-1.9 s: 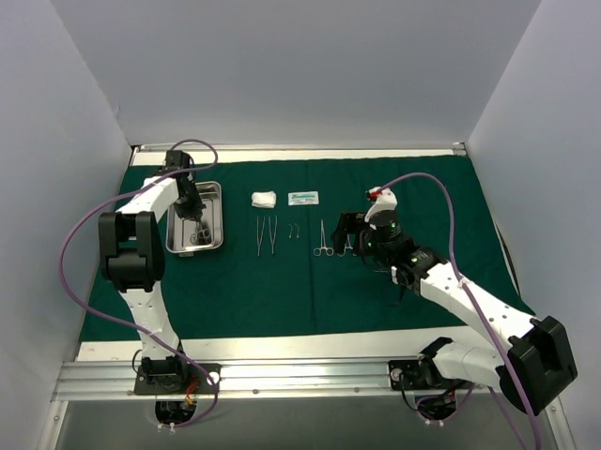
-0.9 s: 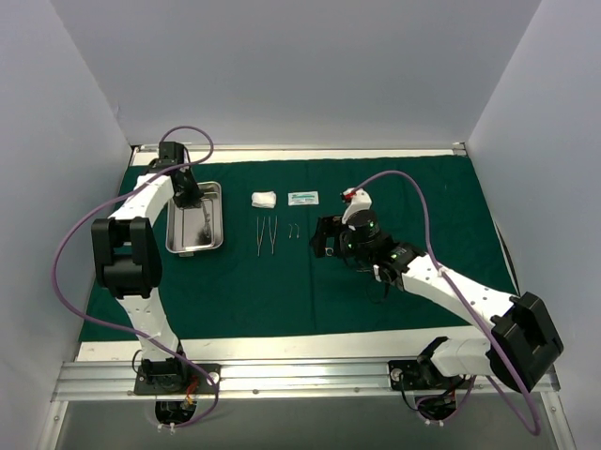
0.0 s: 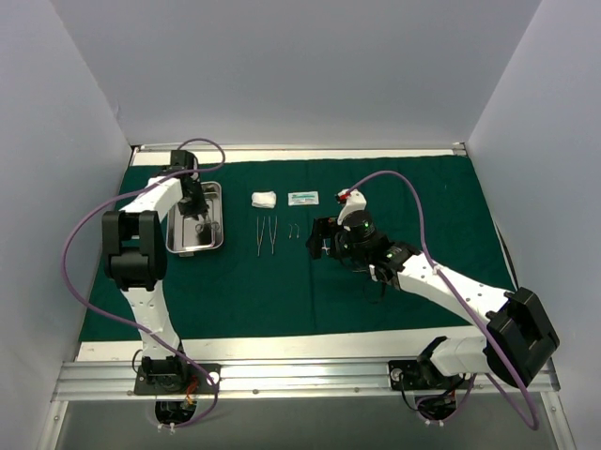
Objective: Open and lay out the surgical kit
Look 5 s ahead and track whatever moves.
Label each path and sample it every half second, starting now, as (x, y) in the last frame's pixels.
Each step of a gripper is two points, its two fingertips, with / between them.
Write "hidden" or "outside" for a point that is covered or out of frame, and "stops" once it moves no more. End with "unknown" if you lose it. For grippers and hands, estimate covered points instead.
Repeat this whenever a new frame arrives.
right gripper: (314, 259)/(307, 245) (314, 259)/(307, 245) (315, 260)/(308, 246) (315, 260)/(308, 246) (315, 261)/(309, 247) (307, 260)/(300, 247) (291, 263)/(284, 248) stops

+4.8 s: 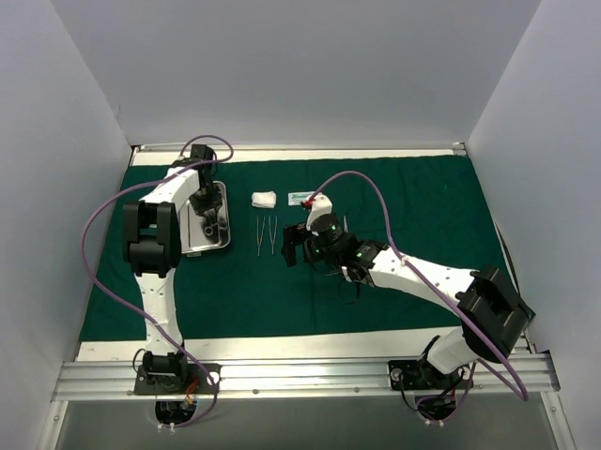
steel ring-handled forceps: (212, 217) (212, 217) (212, 218) (211, 219) (208, 220) (207, 221) (206, 221) (207, 221) (207, 217) (203, 207) (210, 202)
left gripper: (208, 218)/(217, 215) (209, 220)/(218, 217) (209, 224)/(218, 221) (209, 224)/(217, 221) (209, 222)/(214, 221) (207, 222)/(211, 221) (206, 223)/(210, 222) (206, 223)/(210, 222) (206, 217)/(209, 216) (202, 206)/(206, 205) (208, 202)/(212, 201)
right gripper: (289, 266)/(282, 252) (291, 268)/(284, 253) (292, 269)/(285, 254) (292, 269)/(286, 254) (294, 270)/(287, 255) (295, 270)/(287, 256) (295, 270)/(288, 256) (295, 271)/(288, 256) (295, 271)/(288, 256) (290, 268)/(283, 253) (269, 254)/(261, 242)

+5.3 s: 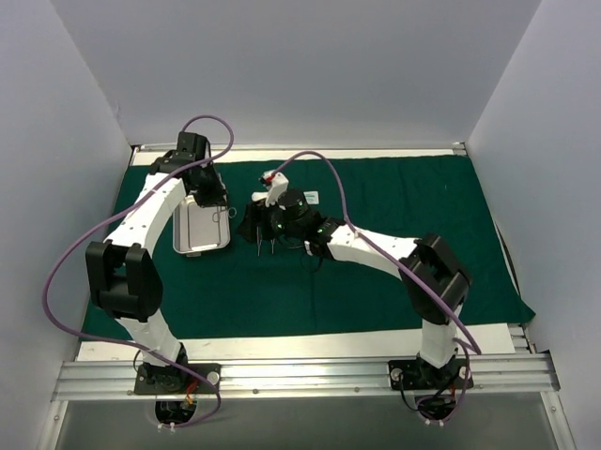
steel ring-handled forceps: (221, 203) (228, 204) (233, 205) (257, 205) (338, 197) (360, 220) (370, 231) (370, 233) stops
left gripper: (219, 203)/(223, 202) (227, 205)/(231, 203) (232, 204)/(236, 202) (229, 203)/(242, 198) (211, 205)/(228, 198) (205, 208)/(220, 204) (201, 210)/(216, 206) stops
right gripper: (248, 241)/(238, 231) (245, 232)/(235, 223) (243, 226)/(236, 220) (262, 223)/(259, 220) (339, 216)/(336, 213) (361, 234)/(358, 231) (371, 243)/(369, 240) (370, 245)/(368, 242) (369, 248)/(367, 245) stops

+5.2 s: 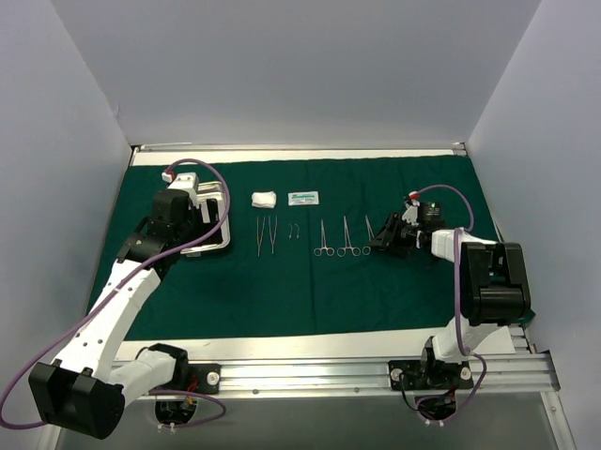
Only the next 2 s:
left gripper: (200, 210)/(215, 206) (200, 210)/(215, 206) (185, 199)/(200, 196) (129, 205)/(139, 205) (61, 237)/(67, 237)
right gripper: (374, 249)/(370, 243) (388, 246)/(384, 240) (421, 228)/(416, 223) (470, 227)/(474, 208) (510, 253)/(531, 209)

